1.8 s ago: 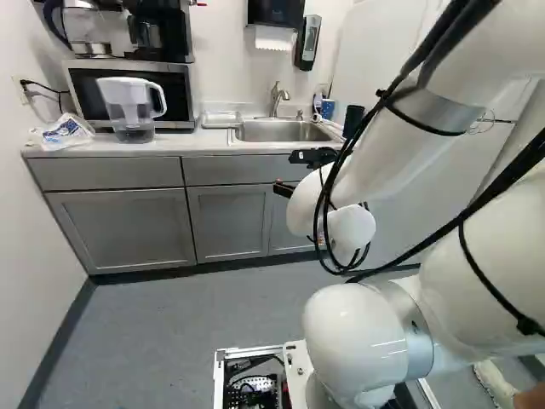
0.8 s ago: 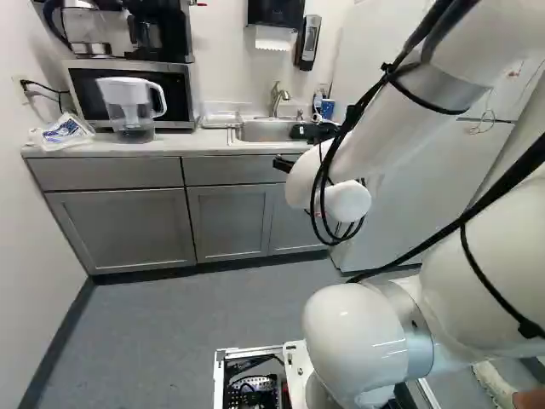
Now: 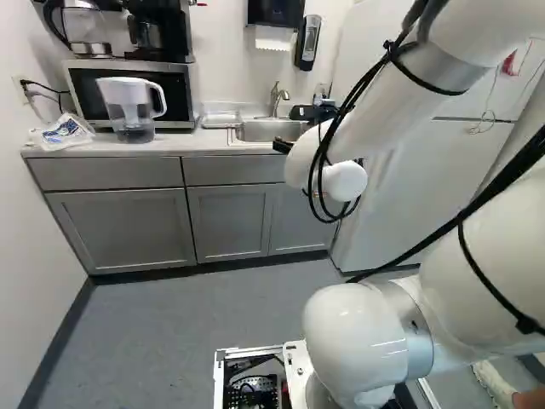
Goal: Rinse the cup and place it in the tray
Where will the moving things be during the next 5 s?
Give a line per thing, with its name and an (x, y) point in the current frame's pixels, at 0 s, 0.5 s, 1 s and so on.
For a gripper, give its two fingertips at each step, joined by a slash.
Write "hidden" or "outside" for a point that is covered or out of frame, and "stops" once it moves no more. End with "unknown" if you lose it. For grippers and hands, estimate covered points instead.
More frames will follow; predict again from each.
black robot gripper: (276, 141)/(324, 168) (276, 132)/(323, 158) (276, 123)/(323, 148) (276, 116)/(323, 141) (276, 110)/(323, 134) (276, 103)/(323, 127) (276, 95)/(323, 118) (276, 87)/(324, 109) (277, 81)/(324, 102) (277, 74)/(325, 95) (278, 70)/(325, 91)

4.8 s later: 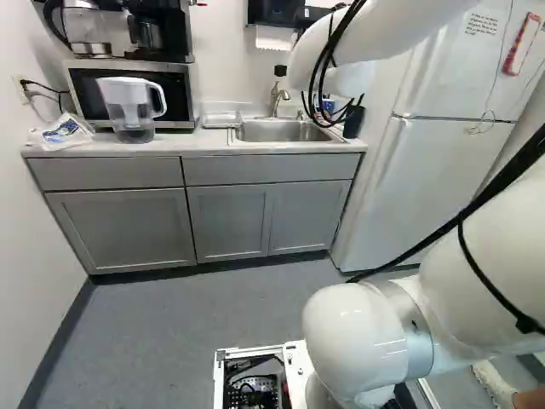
metal faucet handle: (276, 87) (276, 87) (277, 88) (278, 89) (279, 90) (273, 91) (262, 92) stops

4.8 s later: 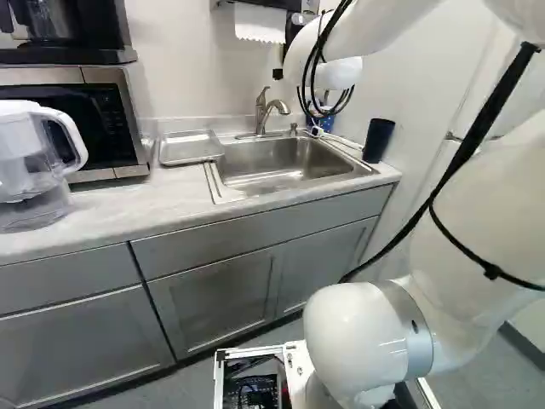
black robot gripper: (275, 74)/(318, 94) (273, 72)/(314, 90) (272, 77)/(311, 93) (269, 83)/(307, 96) (265, 89)/(302, 100) (261, 90)/(298, 101) (260, 84)/(295, 97) (263, 87)/(299, 99) (266, 90)/(303, 101) stops

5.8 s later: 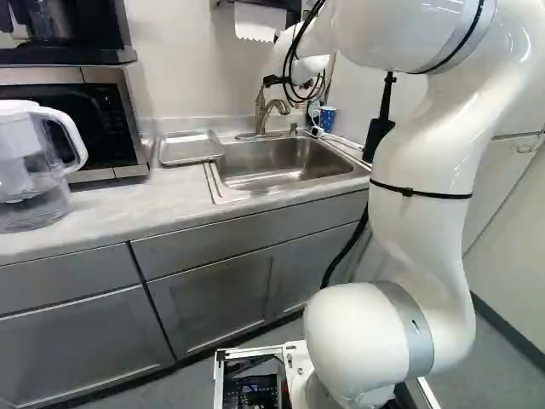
black robot gripper: (266, 84)/(303, 93) (265, 80)/(301, 89) (266, 80)/(305, 90) (267, 88)/(309, 100) (268, 107)/(313, 119) (270, 126)/(315, 133) (269, 123)/(314, 132) (267, 102)/(310, 118) (266, 90)/(305, 107) (264, 86)/(301, 103) (263, 90)/(298, 106)

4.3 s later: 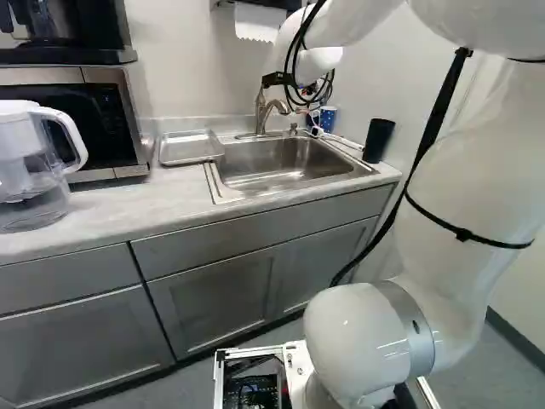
black robot gripper: (265, 84)/(302, 102) (264, 88)/(299, 105) (262, 92)/(296, 108) (261, 91)/(294, 106) (260, 88)/(291, 104) (259, 86)/(290, 102) (260, 85)/(291, 102) (260, 86)/(292, 104) (258, 88)/(293, 107) stops

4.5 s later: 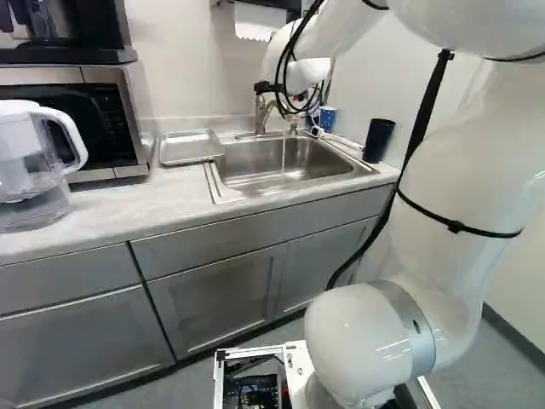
black robot gripper: (257, 89)/(293, 110) (258, 88)/(294, 111) (260, 87)/(295, 112) (258, 94)/(295, 119) (256, 103)/(295, 126) (252, 122)/(294, 135) (250, 126)/(292, 139) (249, 124)/(288, 141) (246, 120)/(283, 141) (243, 115)/(279, 139) (242, 111)/(276, 137)

